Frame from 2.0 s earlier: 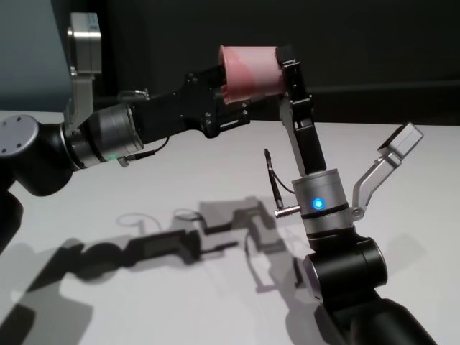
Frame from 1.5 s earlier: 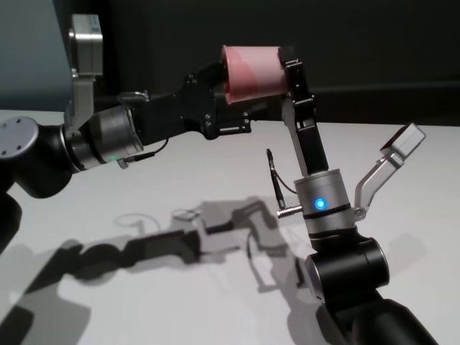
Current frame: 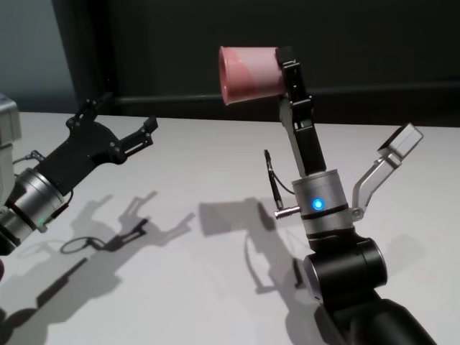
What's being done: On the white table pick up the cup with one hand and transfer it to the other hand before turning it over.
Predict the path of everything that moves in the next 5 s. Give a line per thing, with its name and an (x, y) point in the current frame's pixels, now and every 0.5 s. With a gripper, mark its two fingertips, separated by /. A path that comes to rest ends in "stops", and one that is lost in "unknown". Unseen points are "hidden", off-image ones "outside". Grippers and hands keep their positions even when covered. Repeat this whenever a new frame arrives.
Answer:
pink cup: (254, 75) (255, 75) (256, 74) (257, 74) (297, 73) (338, 72) (364, 76) (355, 84) (321, 95) (281, 120) (260, 149)
robot's left gripper: (115, 93)/(155, 116) (98, 119)/(139, 137) (92, 137)/(134, 152) stops
robot's right gripper: (279, 46)/(273, 62) (279, 46)/(273, 62) (279, 46)/(273, 62) (280, 46)/(274, 62) (302, 43)/(298, 59) (356, 41)/(356, 59) (385, 47)/(393, 63) (360, 53)/(380, 64) (306, 69)/(334, 71) (253, 100)/(283, 93) (226, 133)/(255, 121)

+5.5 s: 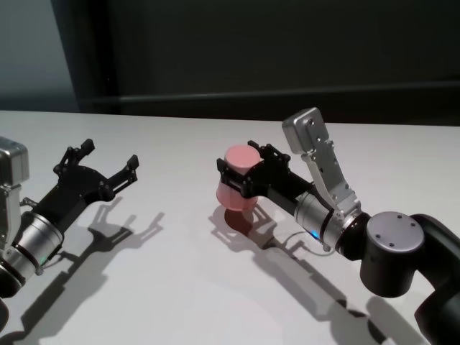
pink cup: (239, 178) (242, 207) (242, 213) stops
robot's right gripper: (220, 166)/(248, 151) (221, 192)/(247, 176) (222, 199)/(248, 182) (219, 200)/(251, 180) (216, 198)/(251, 175) (216, 170)/(253, 147) (248, 134)/(290, 114) (296, 135)/(340, 117) (311, 158)/(354, 143) (311, 167)/(354, 153) (311, 167)/(353, 152)

